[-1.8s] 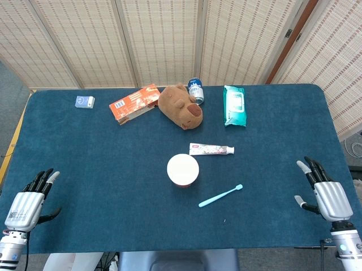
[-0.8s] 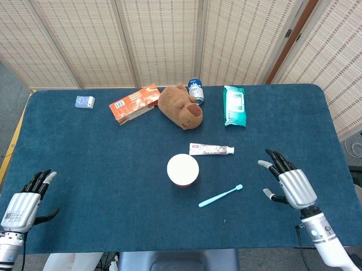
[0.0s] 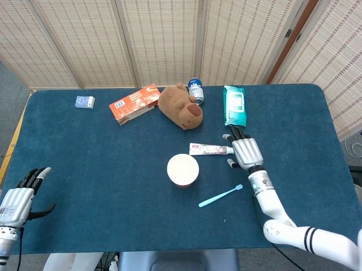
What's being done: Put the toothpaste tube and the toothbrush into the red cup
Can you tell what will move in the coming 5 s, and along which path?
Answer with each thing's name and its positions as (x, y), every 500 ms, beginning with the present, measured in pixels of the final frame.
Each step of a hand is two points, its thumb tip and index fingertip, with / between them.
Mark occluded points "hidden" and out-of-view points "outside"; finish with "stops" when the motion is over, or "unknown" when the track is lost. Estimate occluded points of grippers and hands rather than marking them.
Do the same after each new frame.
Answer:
left robot hand: (55, 204)/(50, 168) (51, 202)/(45, 165) (49, 200)/(42, 164) (48, 199)/(41, 163) (48, 199)/(41, 163) (47, 199)/(40, 164) (47, 199)/(40, 163) (48, 199)/(41, 164) (49, 201)/(42, 165) (50, 201)/(44, 166) (51, 202)/(46, 167)
right robot hand: (228, 160)/(223, 136) (214, 156)/(209, 135) (205, 157)/(201, 138) (203, 156)/(200, 141) (204, 155)/(201, 142) (204, 155)/(202, 142) (203, 155)/(201, 143) (202, 155)/(199, 143) (199, 156)/(196, 145) (202, 155)/(199, 144) (204, 154)/(201, 143)

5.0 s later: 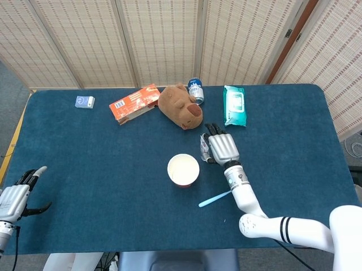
white toothpaste tube: (206, 148) (205, 148) (204, 147) (201, 146) (197, 148) (193, 150) (190, 158) (186, 166) (184, 171) (184, 172) (185, 174)
right robot hand: (204, 154)/(201, 143) (205, 152)/(203, 142) (204, 152)/(201, 141) (201, 150)/(198, 139) (197, 153)/(193, 141) (193, 157)/(188, 144) (190, 165)/(185, 152) (186, 172)/(181, 159) (184, 176)/(178, 164) (184, 177)/(178, 166) (185, 178)/(180, 167)

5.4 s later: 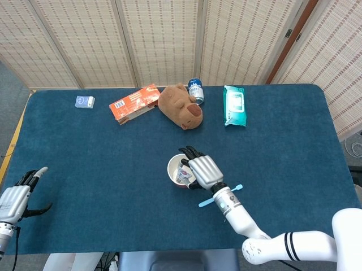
white toothpaste tube: (184, 175) (184, 174) (184, 175) (185, 176) (186, 177) (187, 178) (189, 177) (191, 176) stops
right robot hand: (184, 179)/(179, 168) (185, 179)/(179, 168) (185, 180)/(179, 169) (185, 180)/(180, 169) (186, 180)/(181, 170) (186, 181)/(181, 168) (185, 181)/(179, 167) (184, 181)/(178, 167) (184, 181)/(175, 160) (185, 180)/(175, 157) (196, 180)/(187, 158)

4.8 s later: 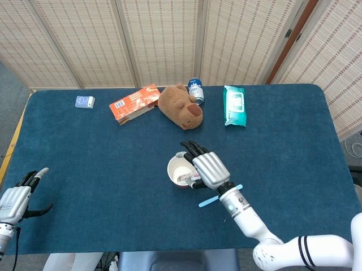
right robot hand: (186, 179)/(176, 156) (212, 181)/(204, 161) (233, 185)/(229, 170) (241, 194)/(237, 181) (238, 201)/(234, 189) (232, 204)/(228, 193) (226, 204)/(222, 195) (221, 204)/(217, 194) (217, 204)/(213, 195) stops

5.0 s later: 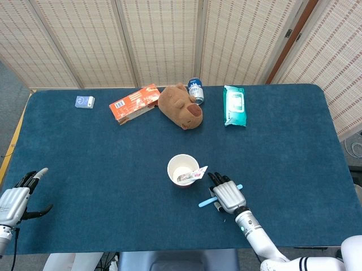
light blue toothbrush: (220, 196) (221, 197) (220, 198) (218, 200) (215, 202) (206, 211) (194, 218) (175, 214) (163, 204) (159, 188) (163, 176)
right robot hand: (215, 203)/(213, 197) (214, 203)/(213, 198) (214, 203)/(213, 198) (213, 205)/(212, 199) (211, 207)/(209, 201) (203, 217)/(201, 210) (192, 223)/(189, 217) (173, 221)/(170, 214) (160, 210)/(157, 204) (155, 194)/(153, 187) (160, 182)/(158, 175)

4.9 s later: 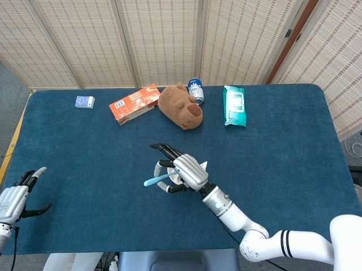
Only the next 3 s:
light blue toothbrush: (162, 177) (167, 174) (170, 176) (174, 172) stops
right robot hand: (158, 183)/(156, 177) (164, 178)/(162, 172) (167, 179)/(165, 172) (165, 179)/(160, 168) (160, 181)/(152, 166) (174, 177)/(157, 156) (223, 171)/(210, 142)

